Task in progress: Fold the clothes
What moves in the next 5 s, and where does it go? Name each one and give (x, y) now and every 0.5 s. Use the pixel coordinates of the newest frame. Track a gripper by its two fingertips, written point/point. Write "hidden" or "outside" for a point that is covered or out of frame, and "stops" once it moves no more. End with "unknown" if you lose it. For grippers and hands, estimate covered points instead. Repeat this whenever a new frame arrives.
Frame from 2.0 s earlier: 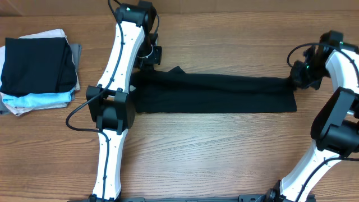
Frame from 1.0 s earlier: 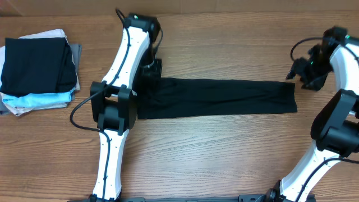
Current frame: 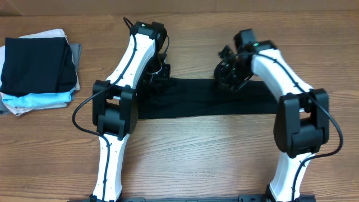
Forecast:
robot's left gripper: (160, 90)/(160, 90) (160, 90)/(160, 90) (160, 90)/(160, 90) (159, 90)/(159, 90) (159, 88)/(159, 88) (159, 75)/(161, 74) (178, 69)/(180, 69) (197, 86)/(197, 86) (190, 87)/(190, 87) (187, 93)/(188, 93) (187, 93)/(187, 93)
robot's right gripper: (211, 88)/(211, 88) (202, 91)/(202, 91) (203, 85)/(203, 85) (198, 98)/(198, 98) (198, 108)/(199, 108) (193, 111)/(195, 111) (217, 92)/(220, 93) (242, 96)/(243, 97) (272, 106)/(273, 106) (273, 108)/(281, 113) (284, 104)/(295, 111)

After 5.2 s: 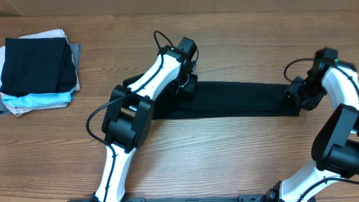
black shirt: (208, 99) (208, 99) (208, 99) (208, 99) (208, 99) (212, 99) (226, 100) (219, 100) (212, 100) (206, 100) (206, 100)
robot's left gripper: (185, 93)/(188, 93) (179, 53)/(188, 54) (121, 56)/(142, 50) (107, 58)/(133, 50) stops
robot's right gripper: (285, 98)/(298, 106) (294, 91)/(308, 99) (283, 102)/(298, 111) (282, 104)/(295, 113) (283, 104)/(295, 112) (290, 108)/(290, 108) (312, 101)/(313, 101) (280, 96)/(281, 97) (246, 97)/(247, 97) (229, 98)/(230, 98) (220, 100)/(230, 101)

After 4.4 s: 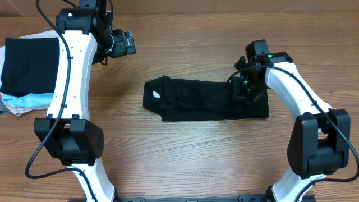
robot's right gripper: (231, 99)/(232, 99) (220, 101)/(229, 102) (230, 90)/(235, 91) (226, 107)/(230, 107) (226, 101)/(226, 102) (230, 85)/(230, 85) (222, 92)/(223, 93) (214, 90)/(216, 91) (260, 85)/(271, 89) (255, 101)/(266, 104) (252, 100)/(262, 103)

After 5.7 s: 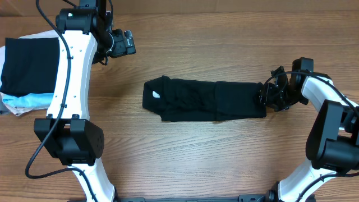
black shirt: (205, 100) (205, 100) (249, 95) (242, 95) (234, 95) (225, 97) (222, 97) stops
robot's right gripper: (252, 100)/(261, 104) (259, 102)/(260, 102) (304, 84)/(305, 84) (296, 68)/(297, 68) (251, 76)/(251, 76) (210, 91)/(211, 91) (197, 97)/(207, 96) (216, 85)/(216, 85) (205, 113)/(205, 113) (196, 99)/(196, 99) (205, 86)/(205, 86)

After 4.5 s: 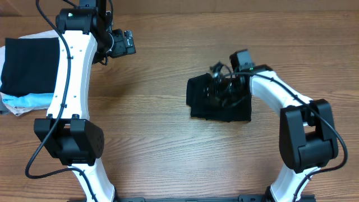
robot's right gripper: (196, 99)/(196, 99) (205, 86)/(205, 86) (213, 87)/(214, 87) (254, 80)/(254, 80) (245, 87)/(245, 87) (241, 93)/(241, 93) (227, 102)/(227, 102) (229, 115)/(229, 115) (240, 107)/(240, 107) (245, 118)/(245, 118) (249, 101)/(249, 101)

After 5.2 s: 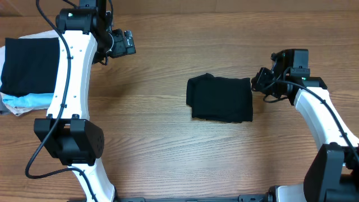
black shirt: (220, 98) (220, 98) (220, 98) (220, 98) (220, 98) (220, 98) (220, 98) (219, 98) (217, 99) (204, 90) (189, 74)
robot's left gripper: (104, 59)/(132, 50) (104, 59)/(132, 50) (104, 57)/(132, 49) (107, 43)/(133, 34) (149, 57)/(176, 56) (188, 90)/(213, 96) (182, 96)/(207, 98) (186, 99)/(203, 99) (197, 100)/(198, 100) (185, 82)/(186, 82) (143, 46)/(143, 46)
robot's right gripper: (251, 82)/(252, 83) (237, 82)/(239, 83) (284, 64)/(304, 78) (301, 71)/(319, 89) stops

